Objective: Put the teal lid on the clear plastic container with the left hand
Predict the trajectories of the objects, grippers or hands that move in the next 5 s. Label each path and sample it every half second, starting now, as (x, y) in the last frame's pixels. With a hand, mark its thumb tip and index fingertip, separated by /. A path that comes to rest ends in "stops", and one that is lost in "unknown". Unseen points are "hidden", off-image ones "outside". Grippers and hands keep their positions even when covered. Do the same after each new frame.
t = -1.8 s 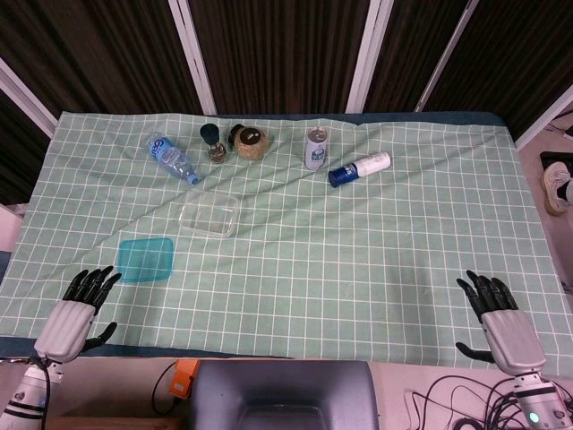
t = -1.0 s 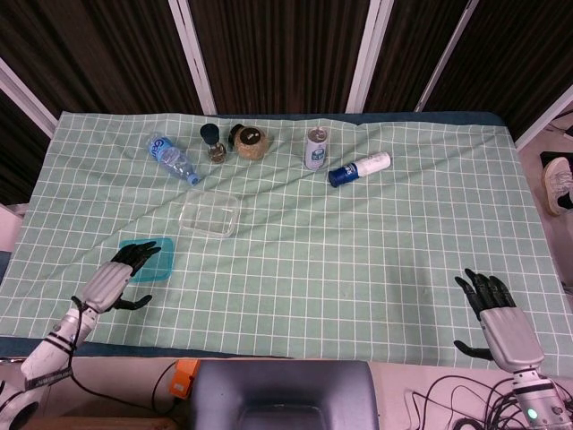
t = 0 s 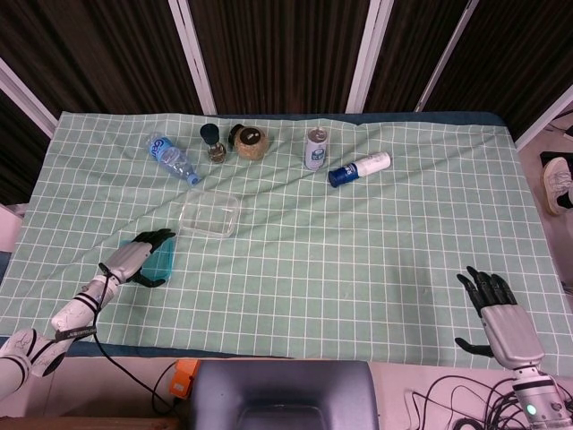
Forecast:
teal lid: (145, 260) (145, 260) (144, 260) (142, 259) (140, 254) (155, 238) (194, 220) (210, 214) (209, 210) (209, 214) (210, 215)
left robot hand: (165, 280)/(175, 234) (162, 280)/(170, 235) (160, 279)/(169, 235) (158, 280)/(165, 236) (155, 277)/(162, 230) (167, 265)/(180, 219) (200, 250)/(225, 208) (215, 240)/(239, 199) (216, 230)/(235, 189) (217, 236)/(236, 196) (218, 236)/(238, 197)
right robot hand: (456, 340)/(457, 275) (456, 340)/(457, 275) (456, 340)/(457, 275) (455, 340)/(457, 275) (454, 340)/(455, 276) (453, 341)/(454, 276) (457, 336)/(459, 271) (459, 330)/(463, 266) stops

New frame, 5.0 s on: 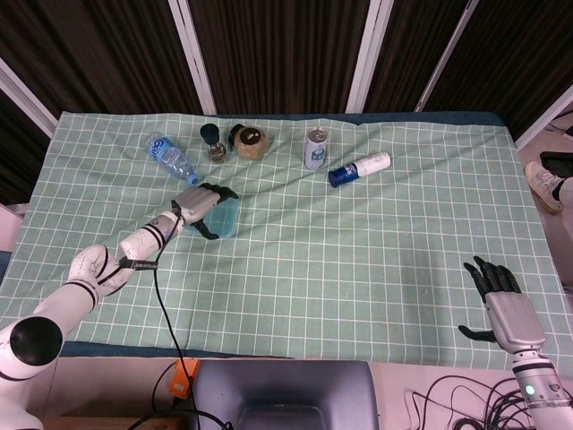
teal lid: (210, 215) (211, 215) (209, 215) (207, 216) (205, 215) (202, 215) (199, 214) stops
clear plastic container: (209, 214) (210, 215) (209, 215) (207, 216) (205, 215) (202, 215) (199, 214) stops
left robot hand: (218, 236)/(238, 197) (219, 236)/(239, 198) (218, 236)/(236, 197) (216, 237)/(235, 198) (215, 237)/(232, 197) (213, 237)/(229, 194) (211, 237)/(226, 191) (209, 236)/(224, 190) (207, 239)/(223, 192) (205, 240)/(223, 192) (203, 241)/(225, 193)

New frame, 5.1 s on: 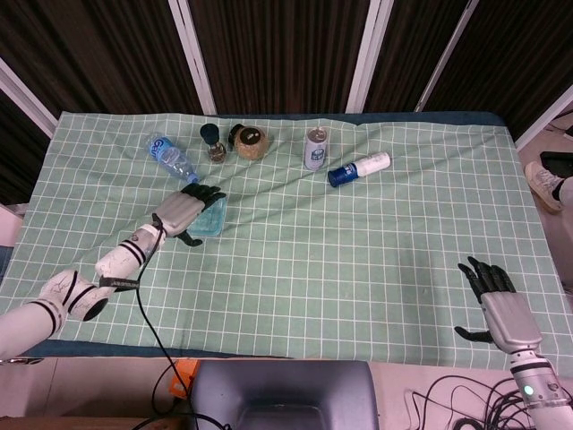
left robot hand: (201, 242)/(226, 194) (192, 248)/(212, 202) (192, 252)/(212, 206) (191, 244)/(209, 197) (185, 240)/(201, 192) (181, 241)/(195, 193) (180, 242)/(194, 196) (182, 239)/(197, 193) (180, 250)/(196, 203) (178, 257)/(195, 210) (174, 259)/(192, 213)

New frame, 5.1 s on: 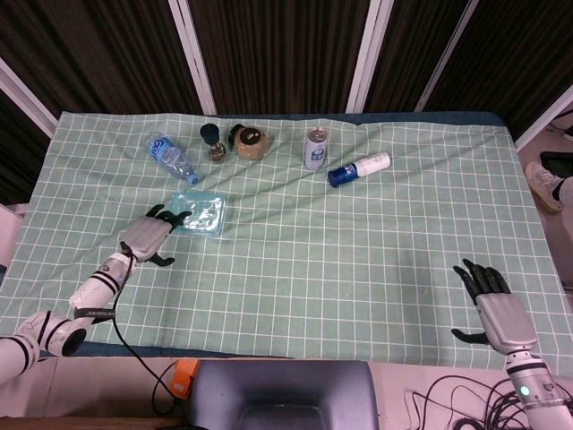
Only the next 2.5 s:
left robot hand: (174, 260)/(191, 213) (175, 260)/(192, 213) (175, 260)/(192, 214) (173, 259)/(189, 212) (154, 266)/(163, 214) (100, 314)/(93, 262)
right robot hand: (452, 331)/(454, 267) (453, 331)/(454, 267) (453, 331)/(454, 267) (453, 331)/(454, 267) (451, 333)/(451, 269) (444, 338)/(441, 275)

